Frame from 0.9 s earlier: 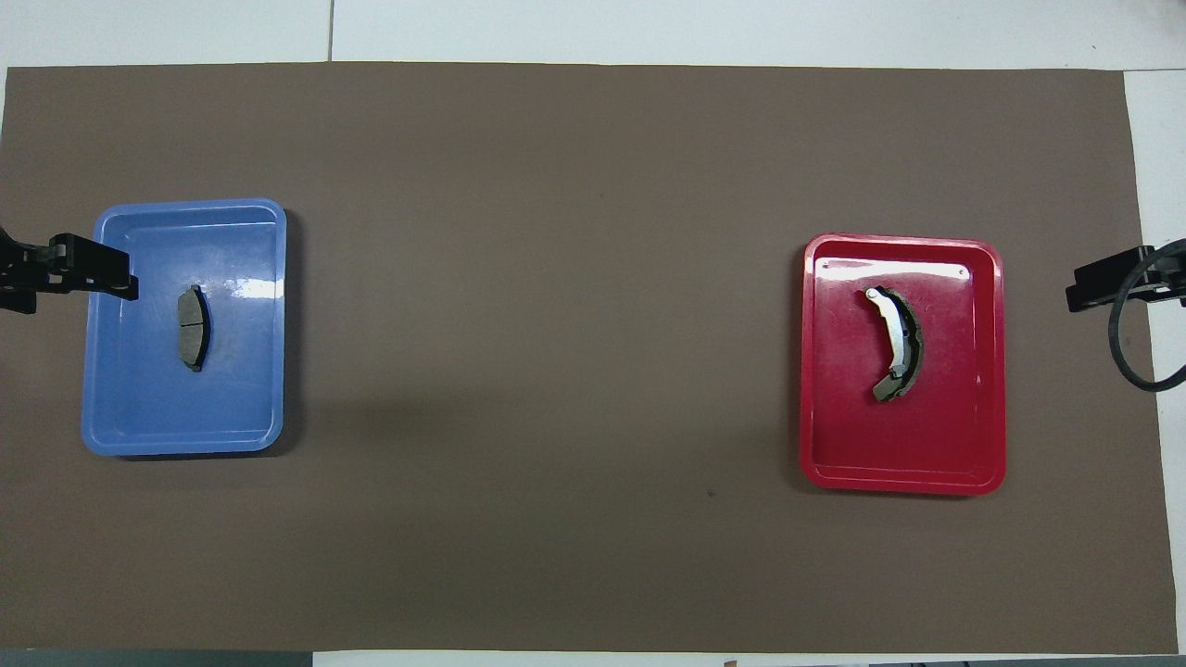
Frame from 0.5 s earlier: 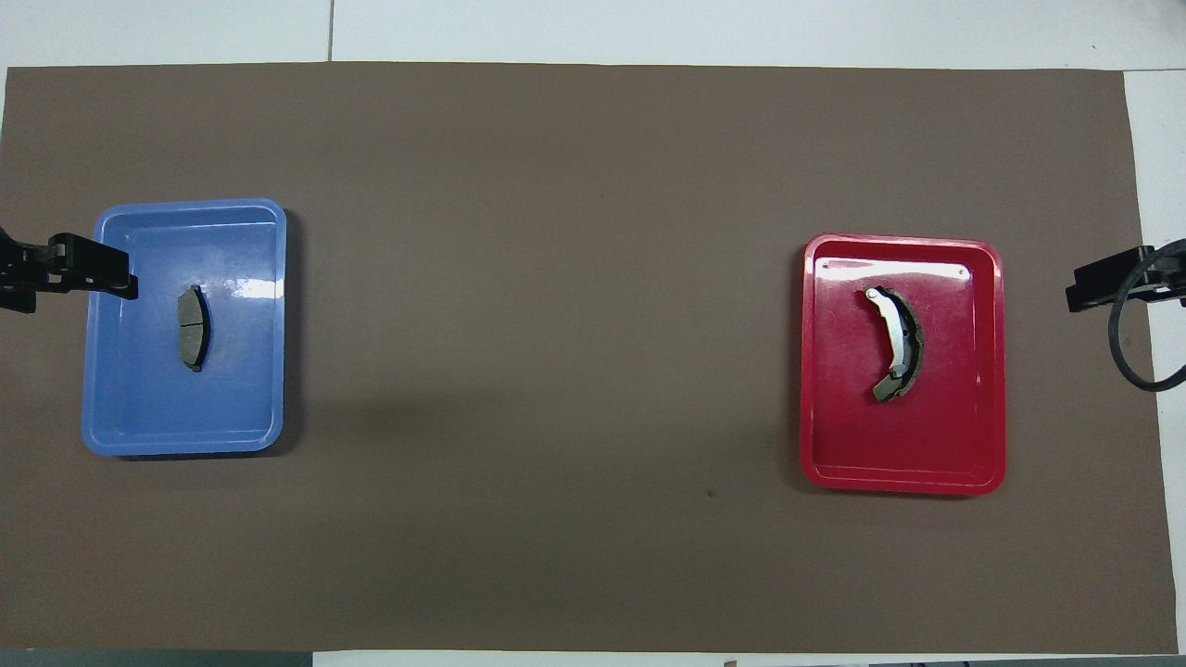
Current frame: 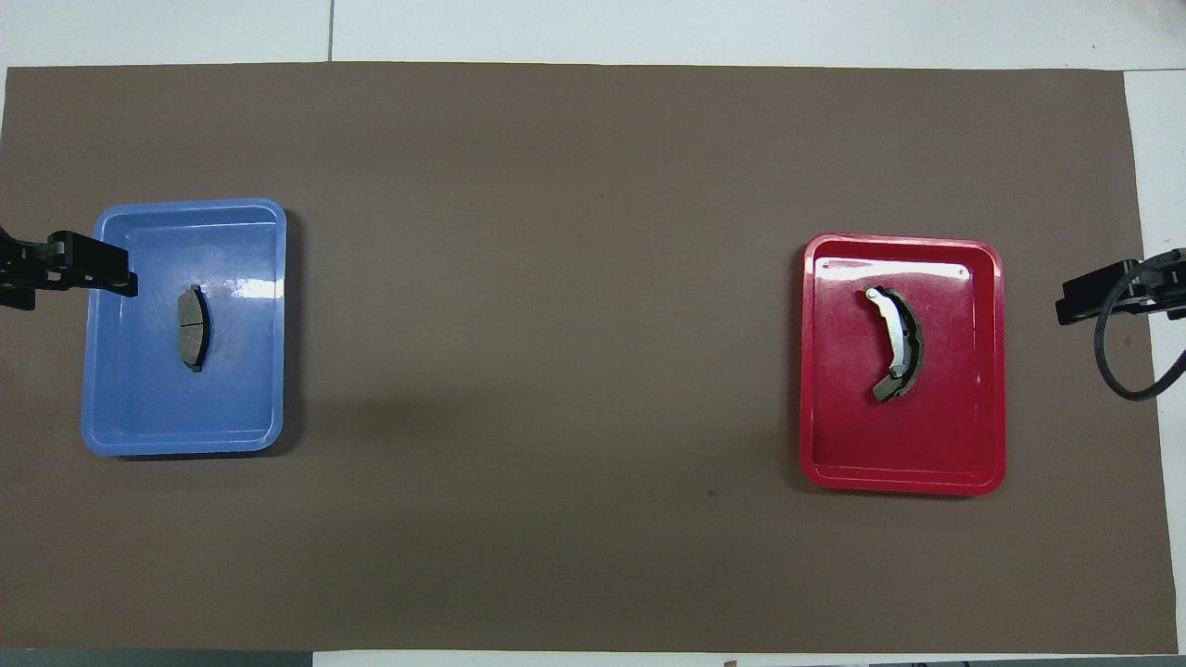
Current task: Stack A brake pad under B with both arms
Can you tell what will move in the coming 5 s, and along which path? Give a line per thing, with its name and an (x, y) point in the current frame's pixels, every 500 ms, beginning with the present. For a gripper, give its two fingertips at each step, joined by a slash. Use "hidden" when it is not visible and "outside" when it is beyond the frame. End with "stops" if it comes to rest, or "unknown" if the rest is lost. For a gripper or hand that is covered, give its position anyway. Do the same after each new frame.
small dark grey brake pad: (193, 328) (193, 328) (193, 328) (193, 328) (193, 328) (192, 328) (209, 319) (305, 296) (471, 316) (515, 327) (517, 328)
curved brake shoe with silver rib: (897, 343) (897, 343) (897, 343) (897, 343) (897, 343) (898, 342) (917, 327) (970, 295) (976, 289) (975, 289) (938, 288)
robot's left gripper: (123, 283)/(26, 297) (123, 264)/(28, 275) (147, 275)/(66, 279) (191, 284)/(123, 287) (220, 309)/(158, 312) (215, 320)/(167, 323) (199, 314)/(171, 315) (298, 278)/(269, 280) (501, 305)/(474, 311) (527, 314)/(500, 319) (536, 299)/(473, 310)
robot's right gripper: (1168, 309)/(1066, 314) (1068, 310)/(982, 317) (943, 314)/(876, 321) (926, 328)/(865, 334) (924, 339)/(874, 345) (914, 343)/(886, 347) (942, 321)/(911, 325) (1008, 289)/(971, 294) (1004, 287)/(968, 292) (1004, 287)/(967, 292) (994, 286)/(958, 292)

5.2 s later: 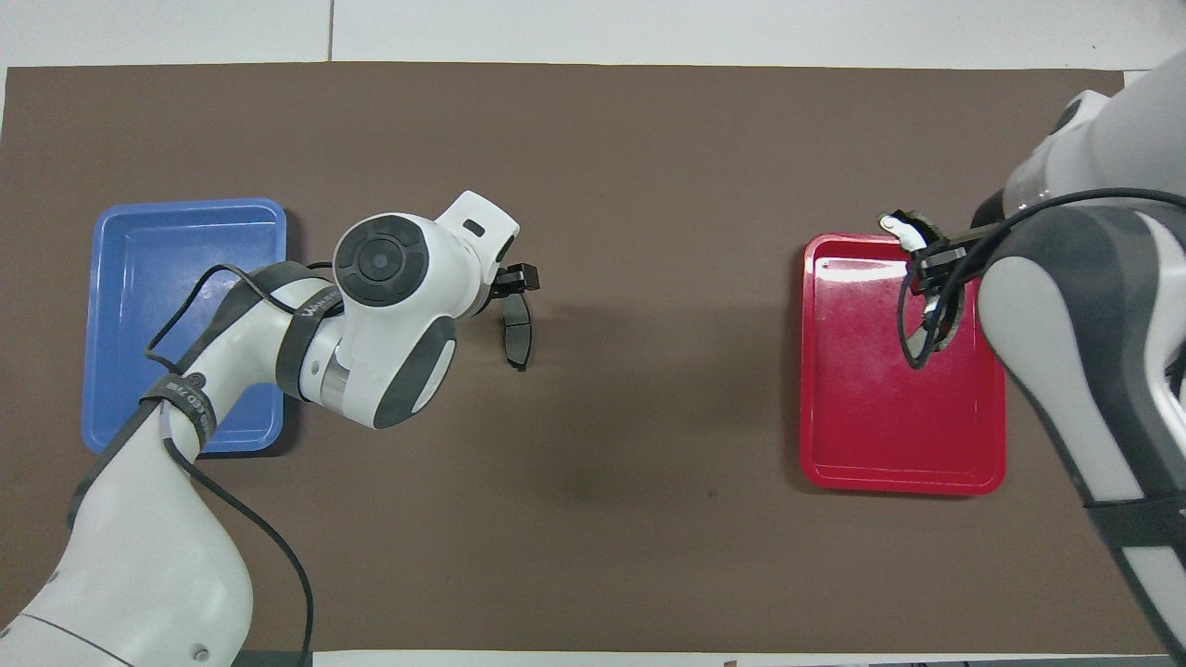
curved brake shoe with silver rib: (925, 287) (675, 304) hidden hidden hidden hidden hidden hidden (512, 345) stops
robot's left gripper: (516, 281)/(452, 293) (360, 258)/(287, 267) (176, 264)/(91, 273) (105, 270)/(9, 283) (101, 282)/(6, 296) stops
robot's right gripper: (948, 278)/(912, 286) (699, 303)/(664, 307) (545, 329)/(513, 330) (544, 311)/(514, 312) (546, 321)/(516, 322) (547, 332)/(519, 334) (537, 344)/(505, 347) (560, 324)/(493, 329) (803, 240)/(719, 231) (1120, 263)/(1017, 257) (1165, 293)/(1062, 287)

